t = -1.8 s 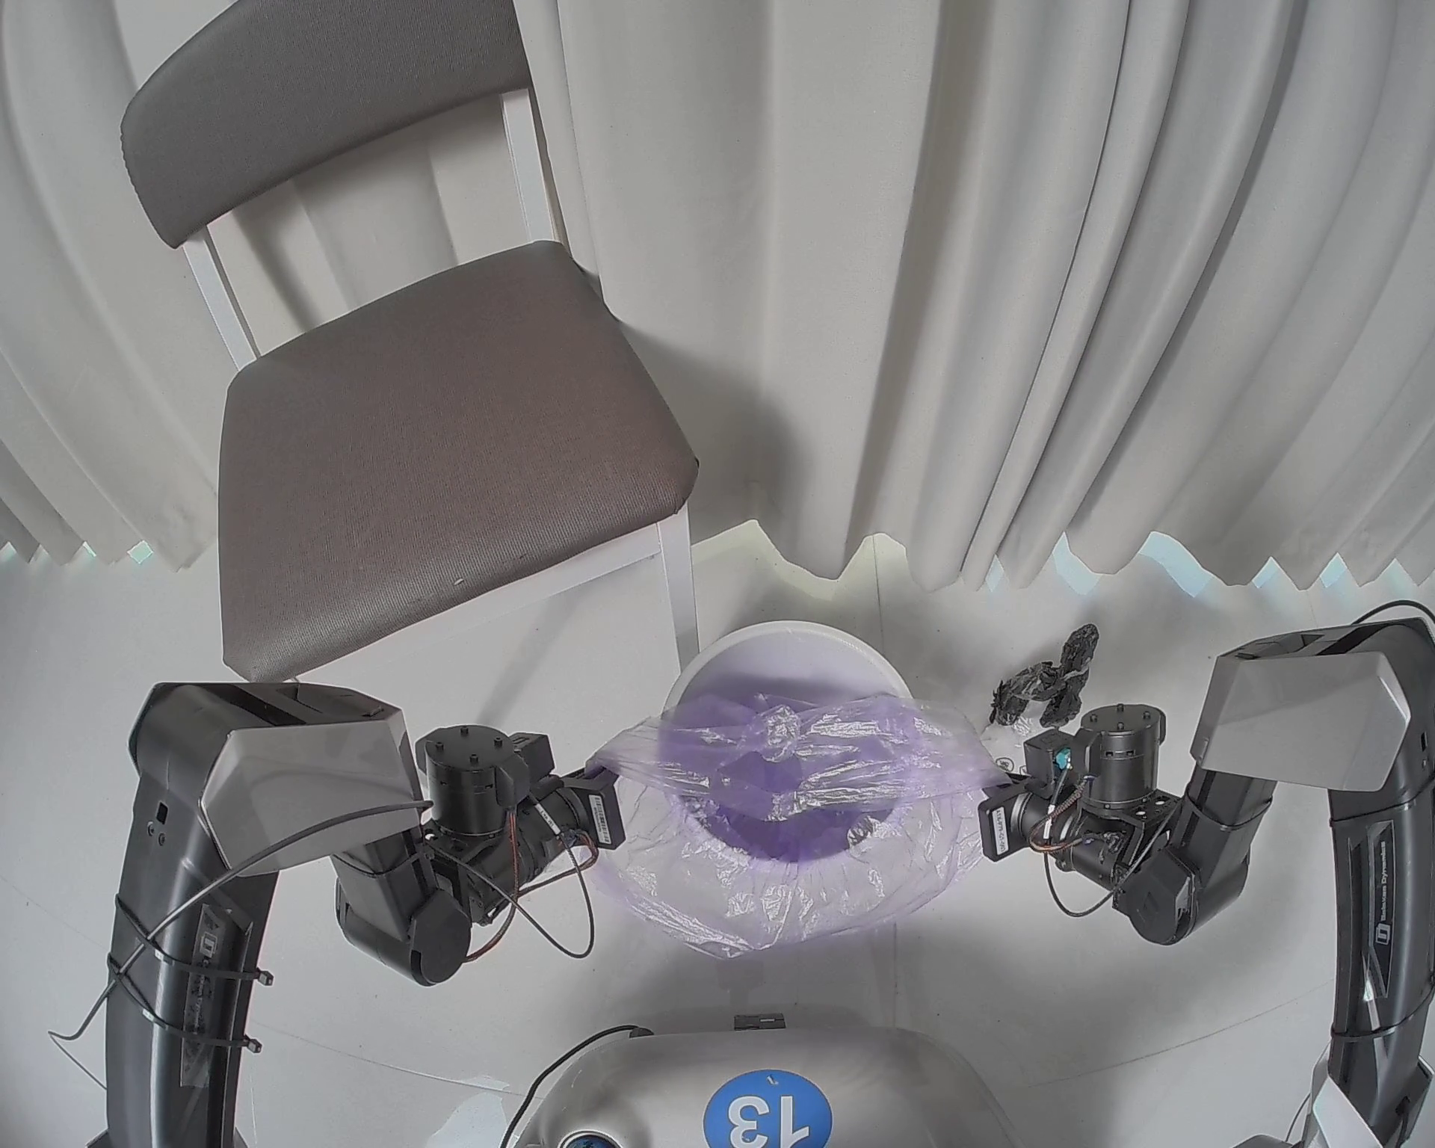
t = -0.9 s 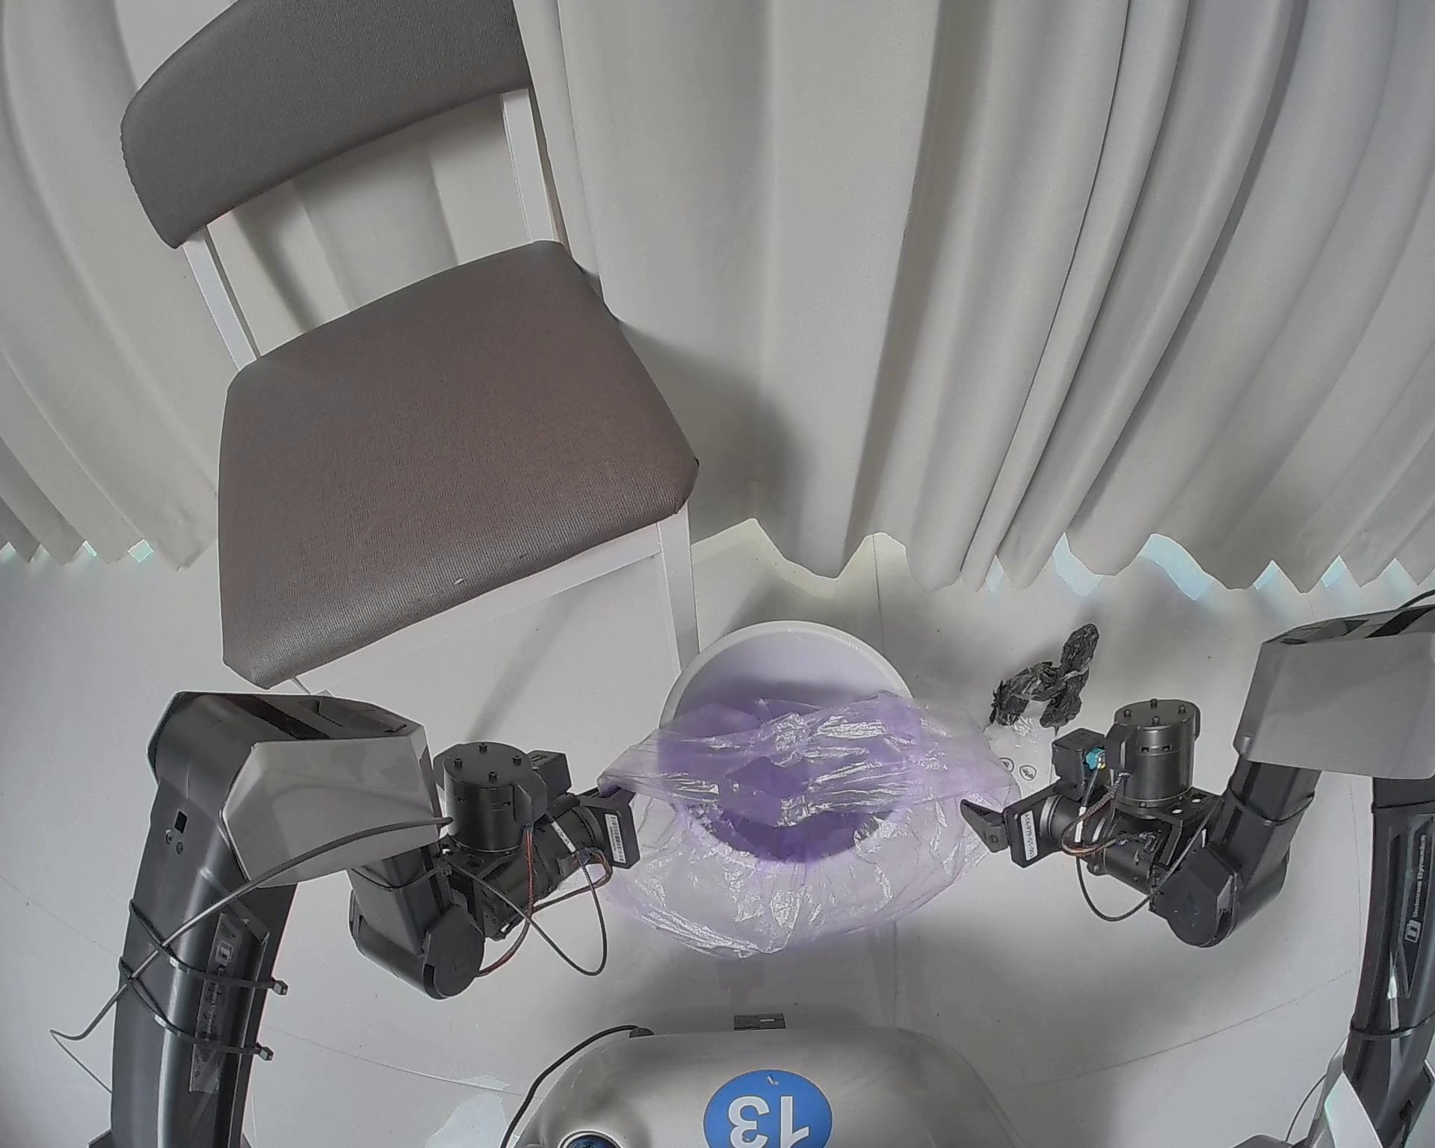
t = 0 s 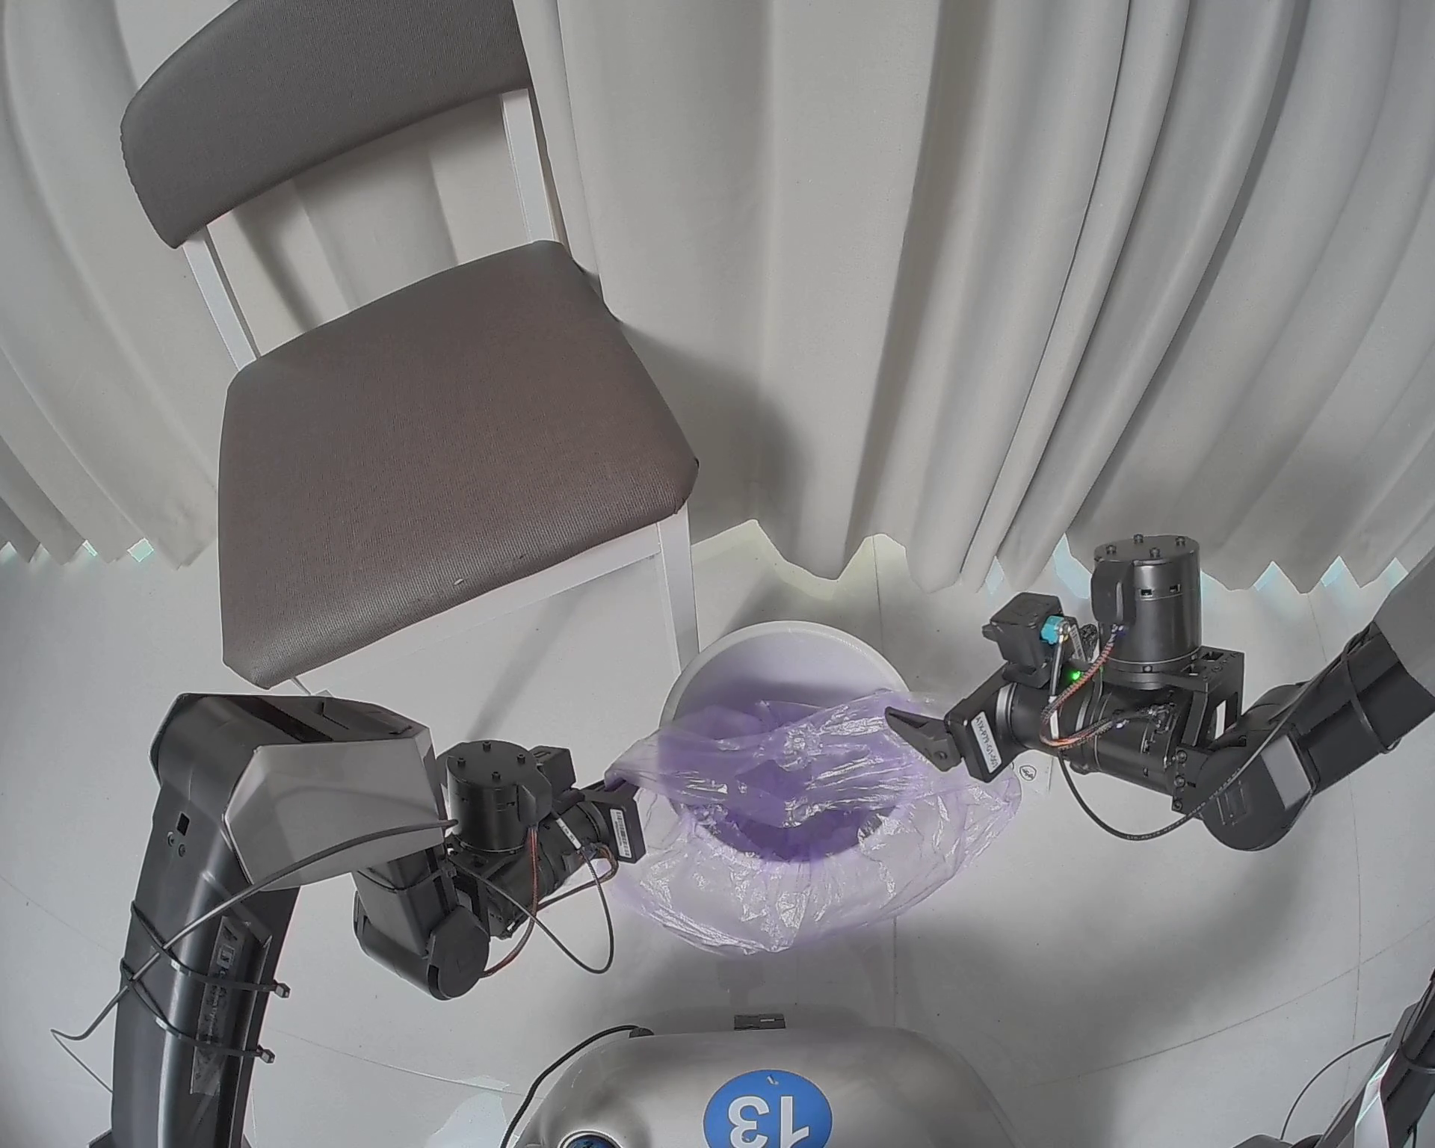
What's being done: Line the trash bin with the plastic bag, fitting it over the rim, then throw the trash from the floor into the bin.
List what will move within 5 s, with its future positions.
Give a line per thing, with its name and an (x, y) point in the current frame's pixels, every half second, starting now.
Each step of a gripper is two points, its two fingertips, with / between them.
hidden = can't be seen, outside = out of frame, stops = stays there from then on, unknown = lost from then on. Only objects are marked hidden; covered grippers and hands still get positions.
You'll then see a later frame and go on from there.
purple plastic bag: (805, 814) (796, 801) (789, 796) (783, 796) (781, 796) (780, 796) (788, 778) (797, 759) (795, 742) (791, 727) (791, 723)
robot's left gripper: (634, 777)/(638, 778) (639, 699)/(643, 699) (602, 720)/(689, 713) (568, 730)/(657, 738) (566, 735)/(655, 743) (571, 733)/(660, 742) (569, 738)/(657, 747) (551, 730)/(636, 735) (542, 728)/(626, 732) (529, 691)/(615, 686) (535, 685)/(621, 677)
robot's right gripper: (882, 723)/(974, 641) (805, 833)/(876, 725) (778, 869)/(841, 766) (836, 811)/(877, 703) (843, 830)/(882, 724) (841, 812)/(873, 732) (871, 737)/(873, 732) (886, 630)/(890, 627) (880, 549)/(884, 548) (849, 545)/(854, 544) (877, 550)/(882, 549)

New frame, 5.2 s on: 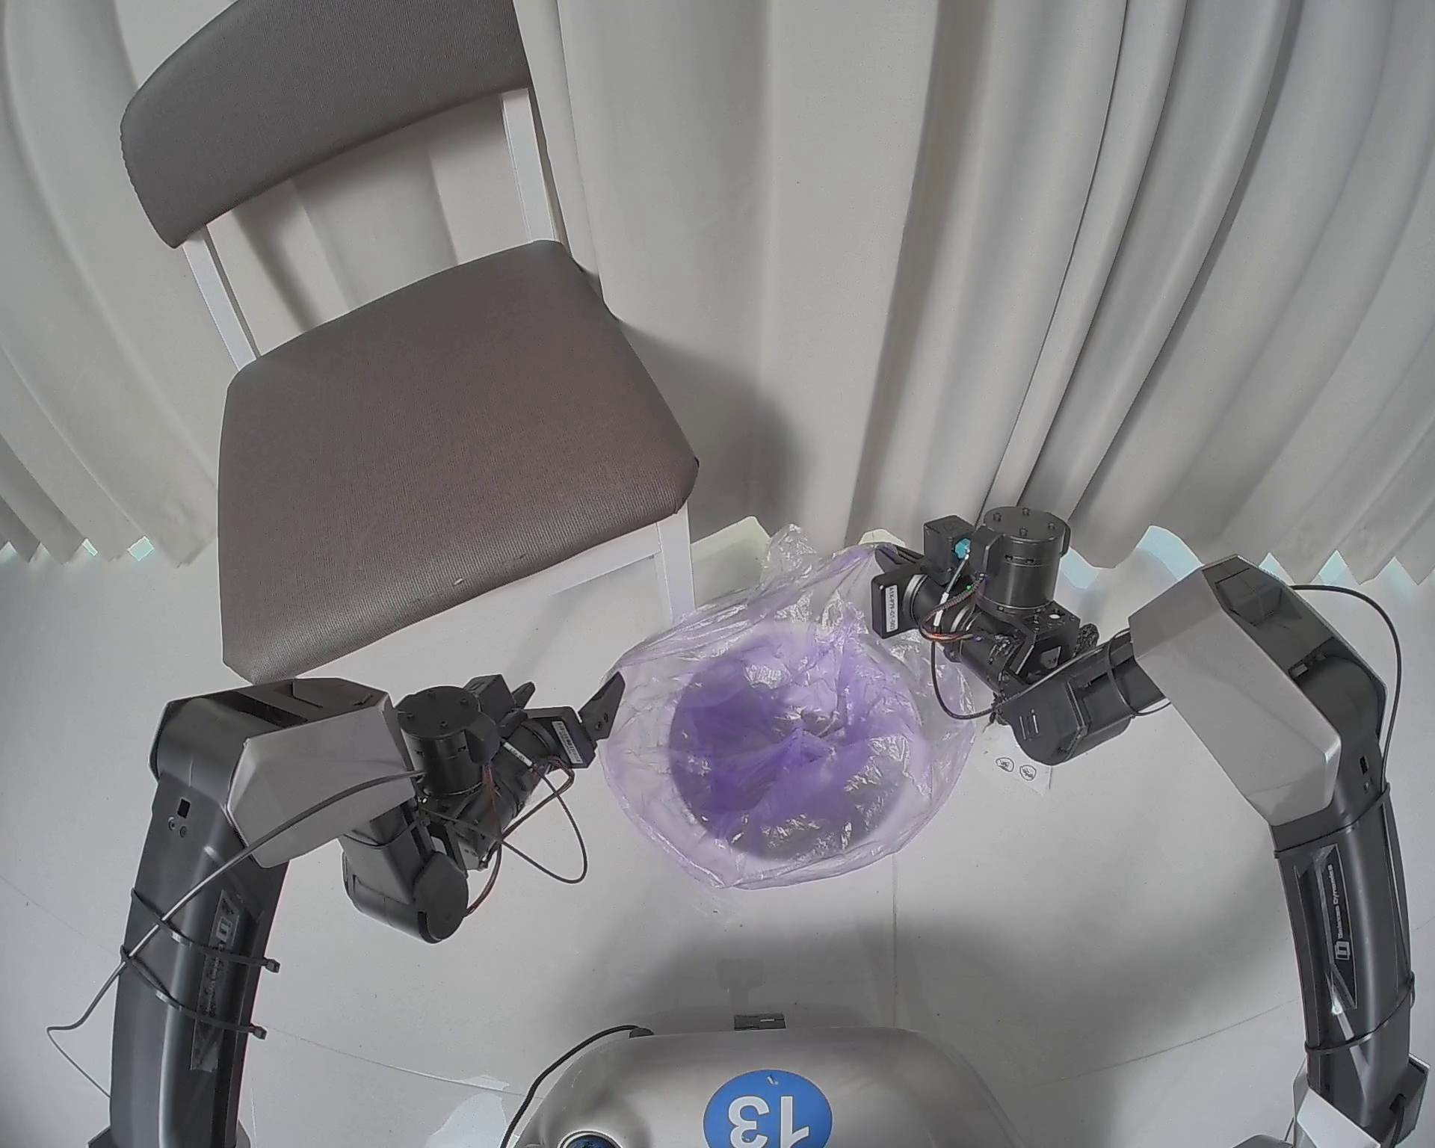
purple plastic bag: (792, 724) (789, 729) (792, 742) (792, 742) (787, 735) (790, 753) (792, 764) (793, 770) (792, 771) (788, 768) (783, 764)
robot's left gripper: (538, 692)/(623, 688) (537, 701)/(620, 702) (545, 684)/(633, 682) (565, 691)/(655, 689) (542, 681)/(629, 667) (543, 713)/(629, 700) (549, 749)/(637, 744) (544, 728)/(633, 732) (551, 787)/(636, 820) (573, 830)/(658, 866) (579, 823)/(668, 855)
robot's right gripper: (877, 553)/(881, 552) (848, 571)/(901, 556) (877, 642)/(964, 599) (889, 617)/(978, 579) (880, 585)/(966, 556) (870, 616)/(954, 591) (879, 642)/(962, 614) (928, 667)/(1014, 624) (956, 731)/(1043, 683) (932, 785)/(1015, 735) (928, 761)/(1005, 714)

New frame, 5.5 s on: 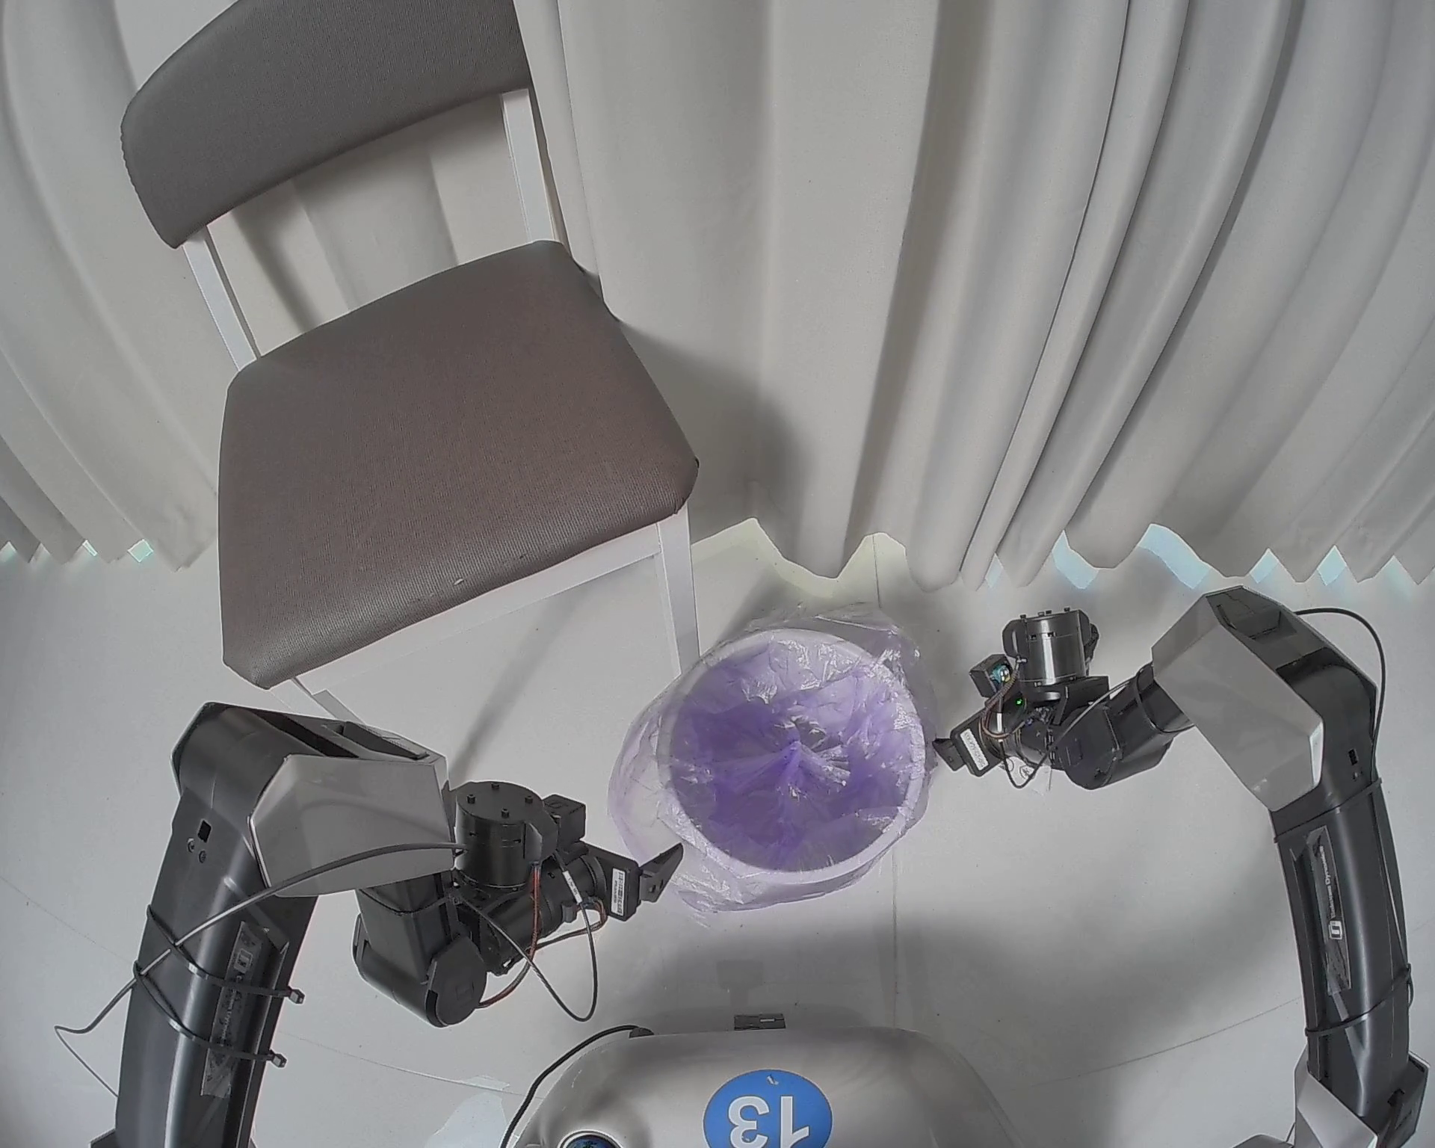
robot's left gripper: (587, 823)/(679, 858) (582, 826)/(674, 863) (579, 828)/(668, 863) (595, 832)/(678, 878) (617, 817)/(696, 869) (587, 832)/(669, 889) (532, 781)/(618, 828) (558, 740)/(644, 776) (583, 736)/(670, 765) (530, 755)/(627, 777) (483, 748)/(584, 778)
robot's right gripper: (936, 738)/(1007, 691) (927, 756)/(994, 706) (965, 741)/(1036, 684) (1019, 703)/(1100, 641) (1062, 702)/(1148, 638) (1049, 706)/(1136, 644) (1049, 724)/(1140, 671) (1052, 714)/(1147, 669) (1034, 737)/(1128, 705) (987, 744)/(1069, 699) (916, 735)/(993, 715)

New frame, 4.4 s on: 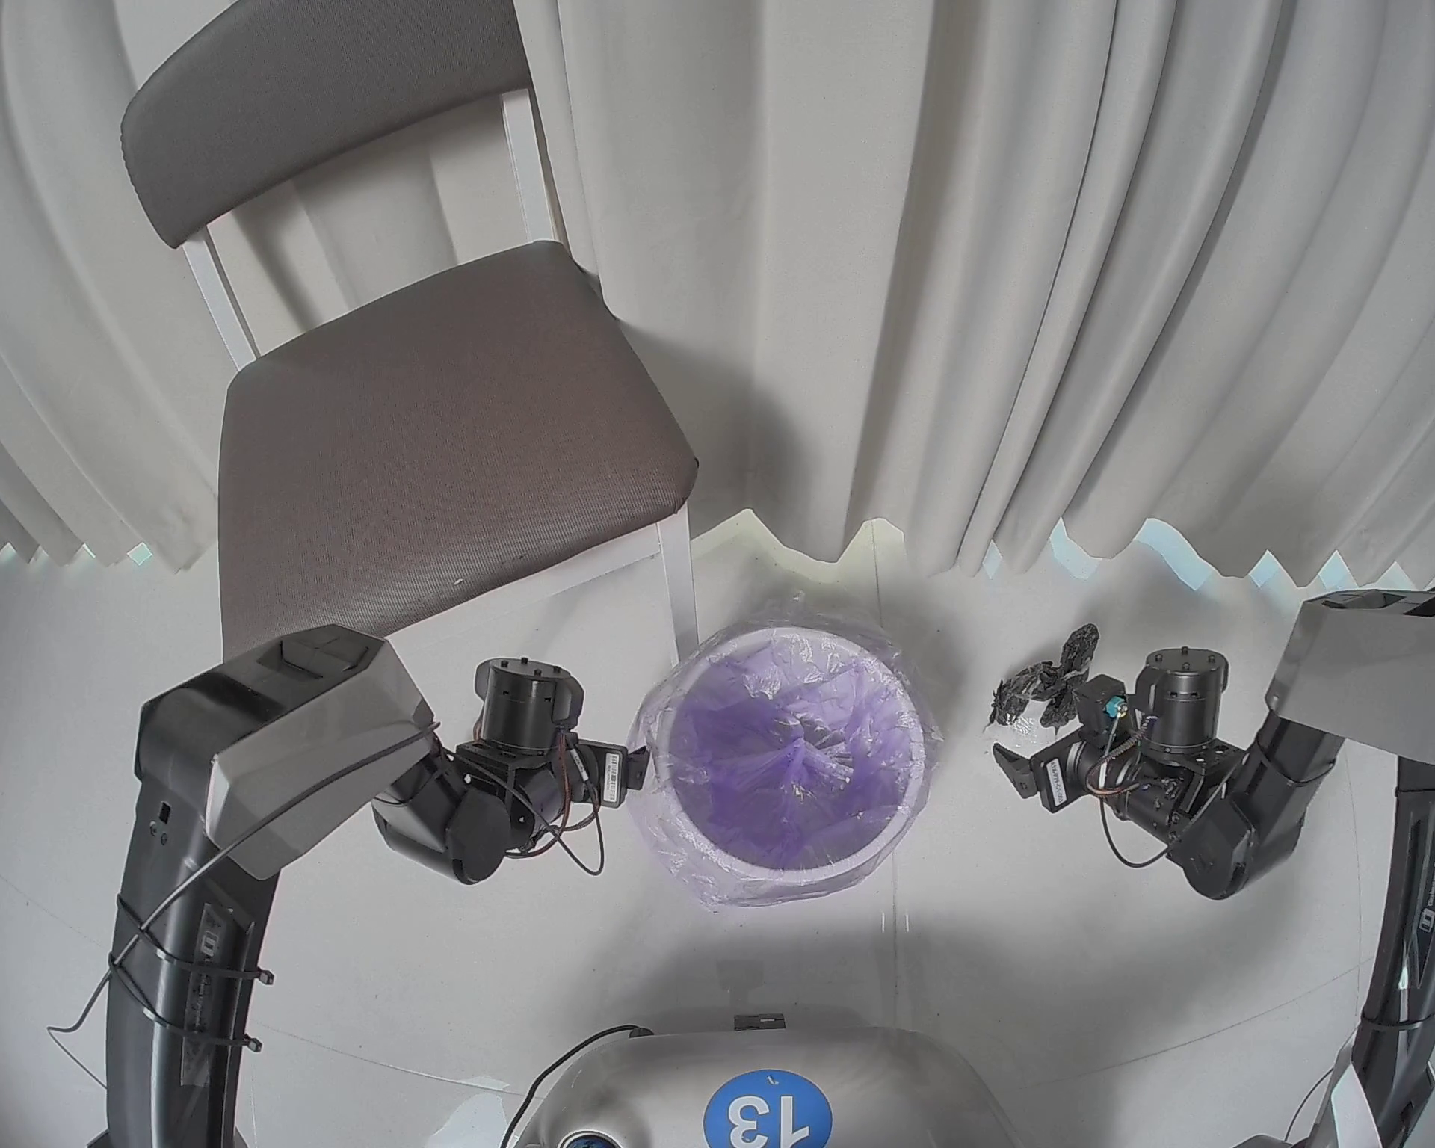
robot's left gripper: (543, 746)/(638, 765) (487, 760)/(588, 789) (473, 723)/(575, 755) (470, 701)/(574, 732) (489, 695)/(594, 726) (505, 714)/(614, 753) (552, 729)/(669, 779) (565, 720)/(689, 776) (551, 780)/(657, 840) (559, 830)/(642, 900) (655, 898)/(748, 955)
robot's right gripper: (995, 748)/(1079, 701) (928, 733)/(1005, 713) (890, 738)/(964, 719) (872, 739)/(941, 715) (888, 765)/(953, 742) (921, 738)/(983, 707) (1000, 638)/(1075, 605) (1169, 604)/(1252, 558) (1231, 646)/(1318, 619) (1281, 800)/(1366, 746) (1312, 787)/(1394, 724)

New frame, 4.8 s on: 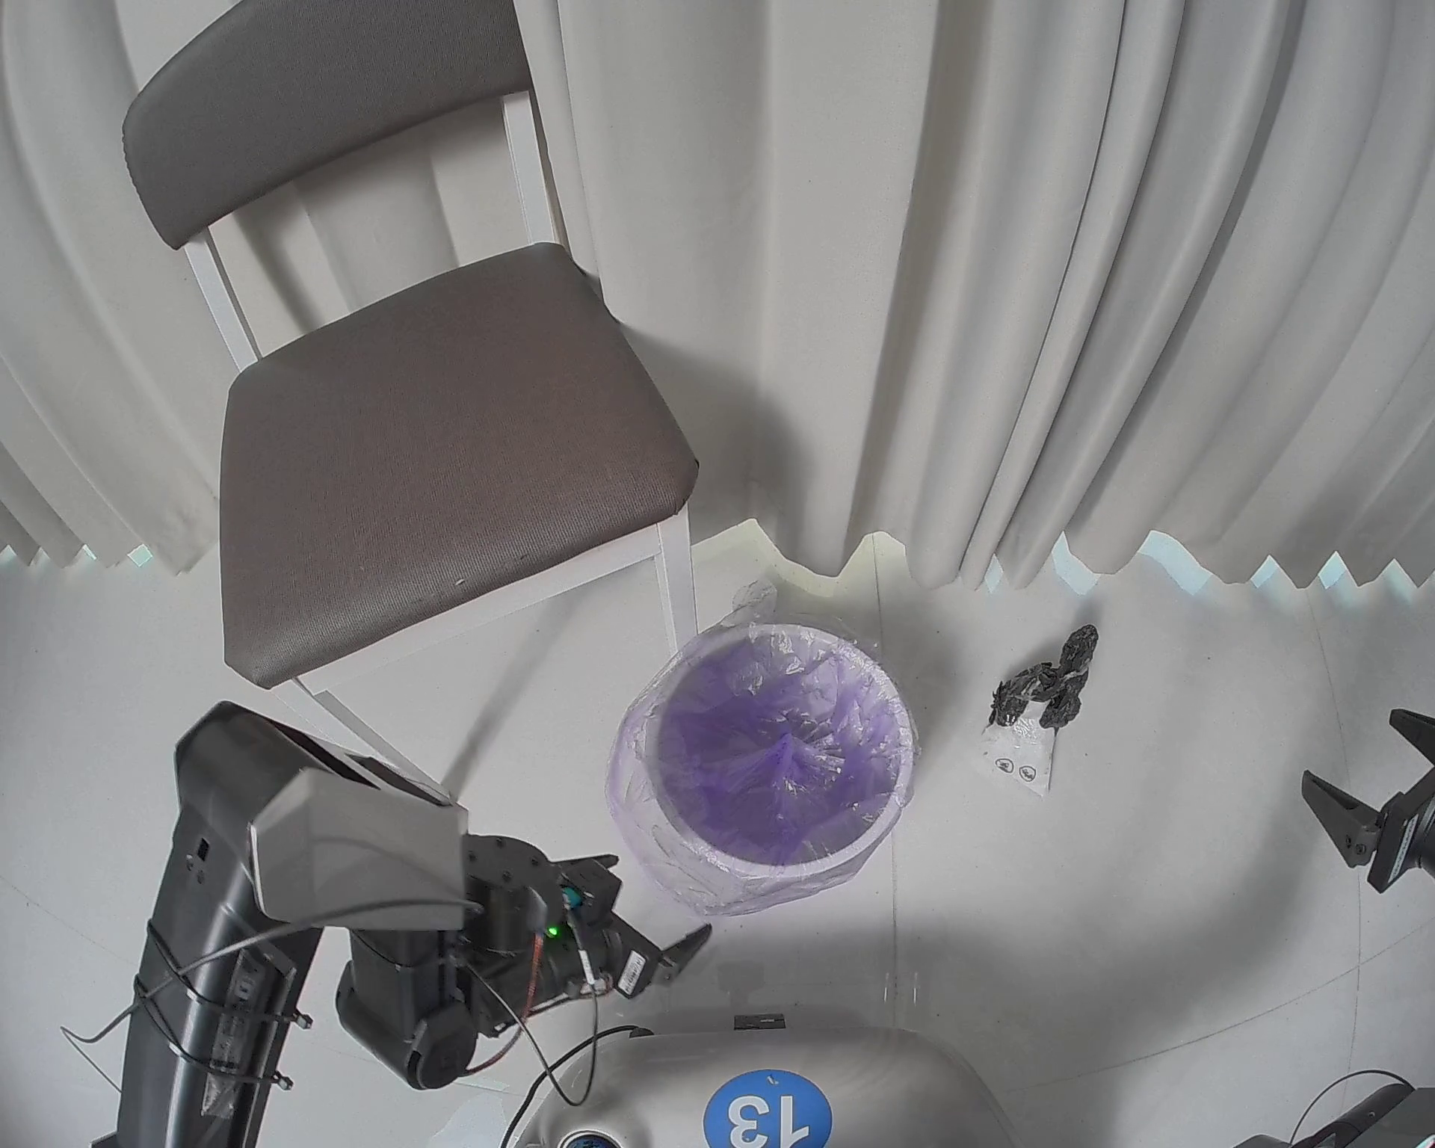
robot's left gripper: (628, 882)/(714, 948) (700, 870)/(800, 911) (747, 875)/(795, 893) (759, 917)/(764, 919) (784, 915)/(789, 918) (775, 915)/(827, 951) (724, 908)/(823, 961) (588, 865)/(694, 912) (521, 747)/(618, 784) (549, 749)/(640, 781) (529, 763)/(622, 790)
robot's right gripper: (1312, 782)/(1395, 724) (1311, 796)/(1391, 729) (1308, 804)/(1387, 733) (1307, 800)/(1386, 728) (1306, 770)/(1385, 688) (1311, 754)/(1390, 670) (1320, 742)/(1398, 658) (1323, 740)/(1401, 656) (1320, 742)/(1397, 663) (1308, 762)/(1383, 683) (1301, 763)/(1376, 689)

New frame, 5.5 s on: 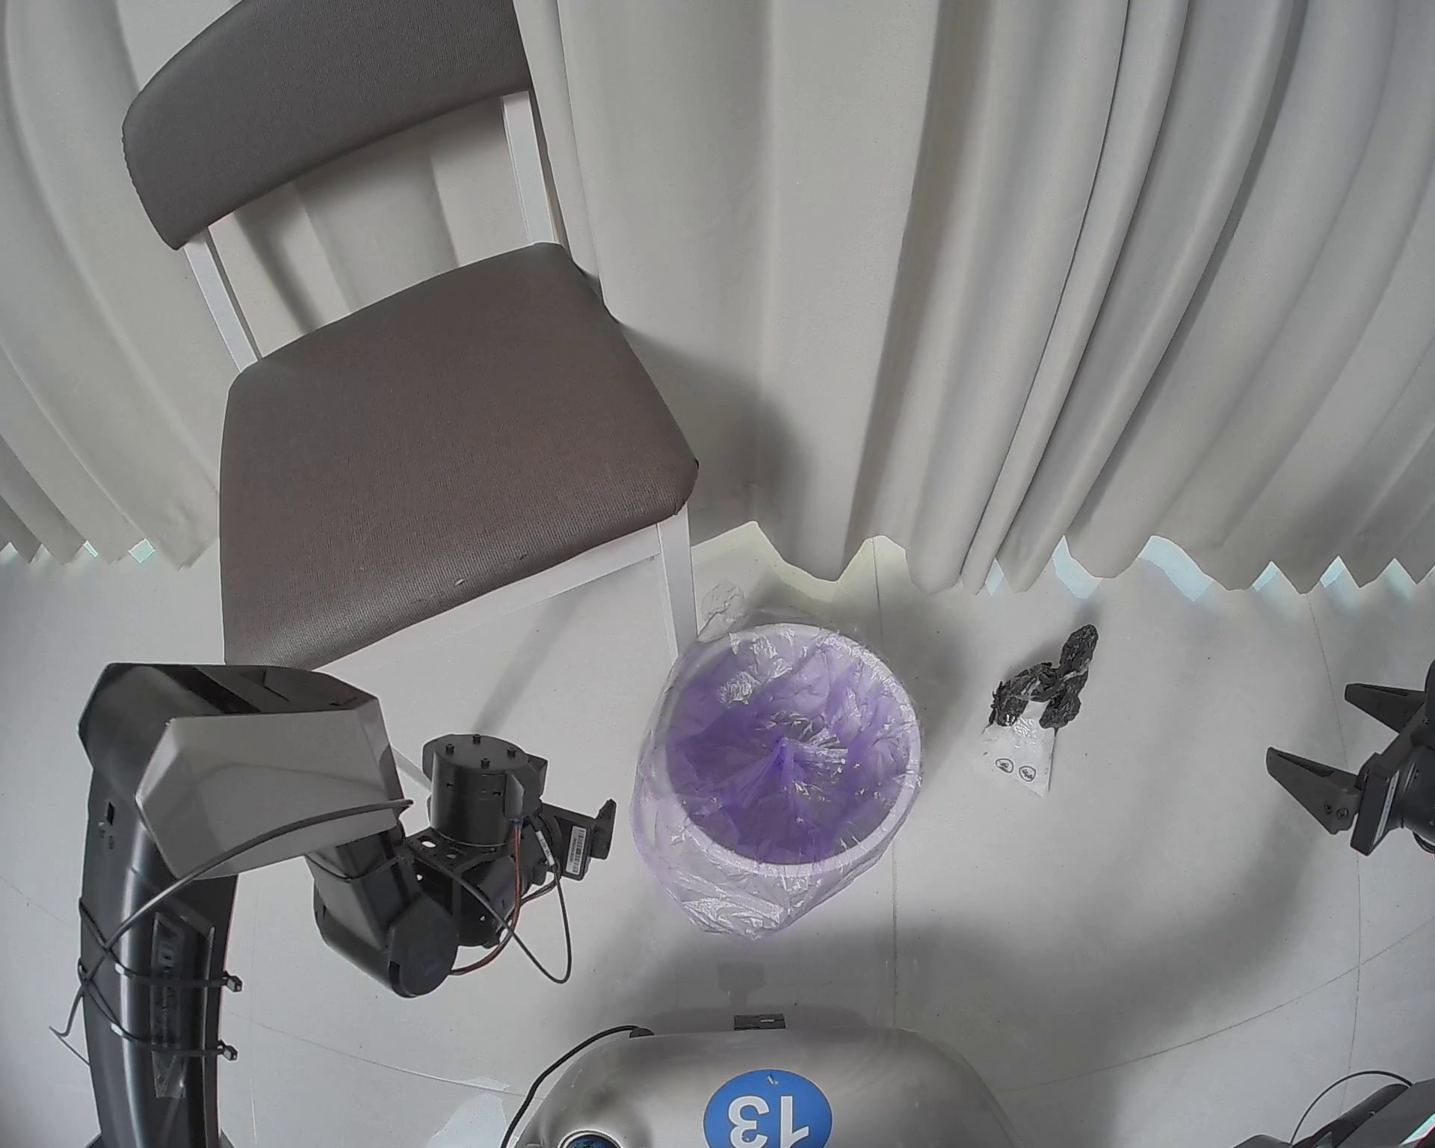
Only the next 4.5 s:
robot's left gripper: (507, 778)/(611, 813) (562, 723)/(688, 800) (445, 549)/(573, 618) (316, 398)/(440, 438) (300, 410)/(423, 453) (298, 433)/(419, 484) (299, 448)/(418, 502) (299, 453)/(418, 509) (286, 464)/(405, 522) (266, 466)/(386, 525)
robot's right gripper: (1270, 757)/(1344, 700) (1214, 622)/(1289, 588) (1136, 533)/(1228, 524) (1076, 606)/(1164, 600) (1067, 621)/(1145, 629) (1055, 649)/(1122, 674) (1028, 675)/(1090, 708) (1020, 675)/(1080, 709) (1023, 678)/(1082, 712) (1051, 700)/(1054, 702)

